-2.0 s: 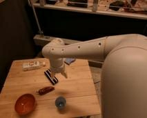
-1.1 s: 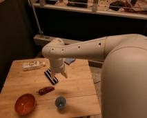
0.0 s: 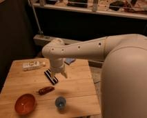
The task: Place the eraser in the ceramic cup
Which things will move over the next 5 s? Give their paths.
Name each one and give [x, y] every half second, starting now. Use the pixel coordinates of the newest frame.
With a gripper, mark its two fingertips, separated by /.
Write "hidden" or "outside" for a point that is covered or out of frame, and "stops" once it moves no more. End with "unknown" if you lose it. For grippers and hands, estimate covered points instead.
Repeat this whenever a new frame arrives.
robot's right gripper: [52, 77]/[67, 76] [52, 77]/[66, 75] [47, 73]/[61, 67] [45, 66]/[57, 60] [41, 65]/[53, 59] [42, 69]/[52, 62] [42, 73]/[52, 65] [43, 75]/[51, 67] stops

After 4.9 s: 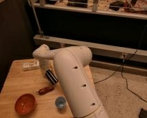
robot's right gripper: [43, 75]/[51, 68] [43, 75]/[51, 68] [45, 73]/[50, 70] [45, 73]/[50, 69] [45, 73]/[50, 69] [44, 72]/[49, 68] [44, 71]/[49, 67] [44, 71]/[50, 67] stops

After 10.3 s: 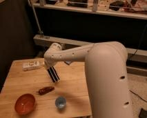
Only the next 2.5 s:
black and white striped eraser: [53, 74] [53, 73] [53, 74] [53, 76] [53, 77] [53, 78]
robot's right gripper: [46, 67]/[52, 64] [46, 67]/[52, 63] [45, 67]/[52, 63] [45, 68]/[52, 65] [44, 69]/[51, 65] [44, 71]/[52, 66]

